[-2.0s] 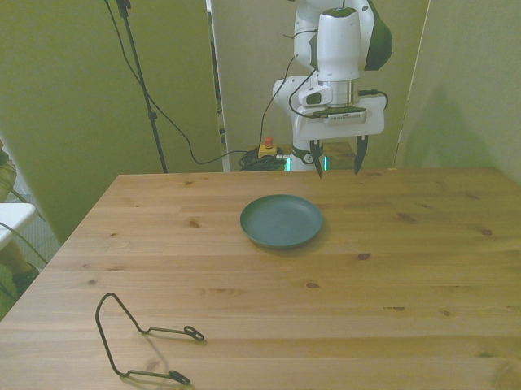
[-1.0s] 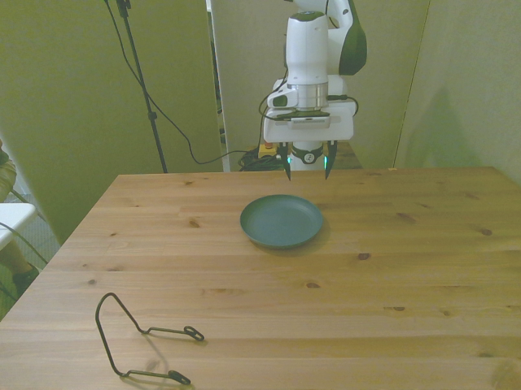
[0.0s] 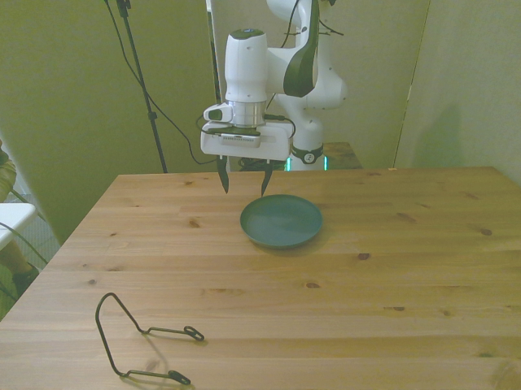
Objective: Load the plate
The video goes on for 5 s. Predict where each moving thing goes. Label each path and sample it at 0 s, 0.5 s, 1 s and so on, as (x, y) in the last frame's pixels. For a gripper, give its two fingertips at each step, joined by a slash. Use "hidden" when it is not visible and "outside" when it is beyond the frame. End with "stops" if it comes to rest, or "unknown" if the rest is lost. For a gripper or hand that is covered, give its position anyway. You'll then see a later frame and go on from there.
green plate: (281, 221) (281, 221) (281, 221) (281, 221) (281, 221) (281, 221) (284, 221) (286, 221) (291, 221) (295, 222) (286, 227)
robot gripper: (227, 193)/(262, 197) (213, 199)/(247, 202) (213, 207)/(248, 210) (217, 216)/(253, 219) (227, 224)/(262, 225) (228, 226)/(261, 224) (236, 227)/(264, 225) (244, 229)/(266, 226) (252, 229)/(265, 226) (255, 228)/(262, 227) (243, 222)/(248, 221)

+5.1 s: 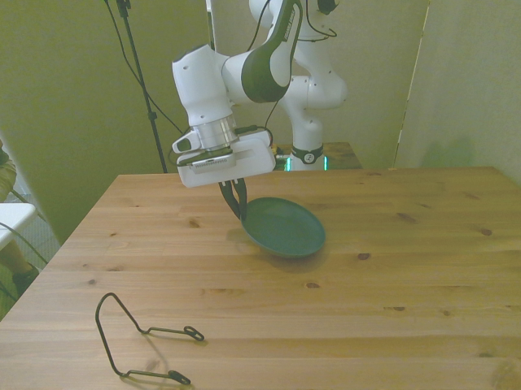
green plate: (283, 227) (237, 225) (191, 222) (172, 243) (153, 264) (143, 276) (136, 286) (130, 297) (129, 307) (138, 308) (135, 299)
robot gripper: (240, 220)/(245, 219) (193, 208)/(198, 208) (147, 195)/(151, 196) (125, 211)/(130, 212) (104, 227)/(108, 228) (94, 236)/(100, 236) (87, 244)/(94, 243) (81, 253)/(89, 253) (79, 263)/(86, 262) (90, 264)/(98, 263) (90, 255)/(99, 253)

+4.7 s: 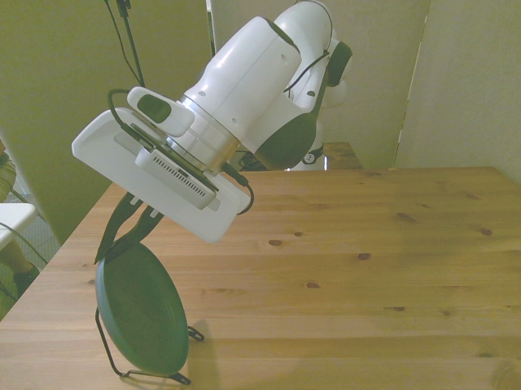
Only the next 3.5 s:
green plate: (142, 309) (130, 293) (128, 303) (125, 313) (126, 319) (130, 319) (135, 318) (136, 317)
robot gripper: (94, 264)/(103, 262) (87, 249)/(96, 247) (85, 259)/(94, 258) (83, 269)/(93, 268) (83, 274)/(93, 273) (85, 277)/(95, 276) (84, 273)/(100, 276) (75, 242)/(113, 264)

